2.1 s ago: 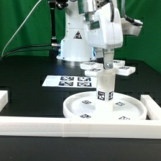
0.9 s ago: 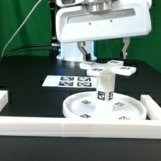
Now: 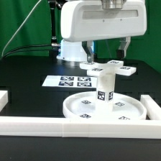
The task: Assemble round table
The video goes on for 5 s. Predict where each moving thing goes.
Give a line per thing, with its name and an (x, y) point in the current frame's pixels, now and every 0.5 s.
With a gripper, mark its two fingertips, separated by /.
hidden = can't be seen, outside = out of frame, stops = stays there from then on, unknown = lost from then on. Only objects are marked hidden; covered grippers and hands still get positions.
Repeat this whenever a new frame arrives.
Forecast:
white cross-shaped table base: (108, 68) (108, 68) (108, 68) (108, 68) (108, 68) (107, 68) (104, 68) (101, 68) (102, 68) (104, 69) (107, 69)
white cylindrical table leg: (105, 91) (105, 91) (105, 91) (105, 91) (105, 91) (105, 91) (103, 90) (100, 90) (100, 90) (102, 90) (105, 90)
white round tabletop: (105, 109) (105, 109) (105, 109) (105, 109) (105, 109) (104, 109) (102, 109) (100, 108) (100, 108) (101, 108) (105, 108)
gripper: (95, 62)/(118, 58) (101, 61)/(114, 57) (105, 60)/(111, 56) (107, 64)/(102, 59) (110, 68)/(103, 62) (109, 73)/(102, 66) (105, 72)/(101, 67) (97, 72)/(106, 68) (95, 71)/(109, 69) (93, 70)/(112, 70) (99, 69)/(117, 71)

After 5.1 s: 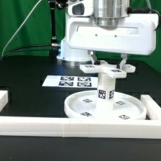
gripper: (100, 69)/(117, 71) (98, 57)/(125, 58) (96, 59)/(124, 57) (102, 60)/(122, 56) (105, 63)/(115, 58) (102, 70)/(112, 63) (100, 75)/(110, 68) (101, 74)/(109, 69) (98, 73)/(112, 70) (99, 71)/(118, 71) (100, 71)/(118, 72)

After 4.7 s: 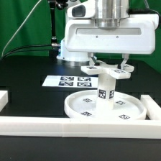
gripper: (99, 71)/(118, 72) (100, 70)/(117, 73) (104, 70)/(113, 73) (105, 69)/(112, 74) (104, 63)/(116, 66) (101, 61)/(122, 64) (98, 62)/(126, 62) (98, 62)/(127, 60) (104, 65)/(126, 62) (105, 66)/(118, 61) (111, 67)/(114, 62)

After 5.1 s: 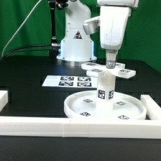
gripper: (111, 67)/(113, 62) (112, 68)/(107, 62) (113, 72)/(104, 65) (111, 76)/(104, 69) (109, 75)/(104, 70) (104, 74)/(108, 69) (101, 74)/(111, 70) (98, 73)/(115, 71) (99, 72)/(118, 72) (99, 71)/(117, 73) (101, 71)/(116, 73)

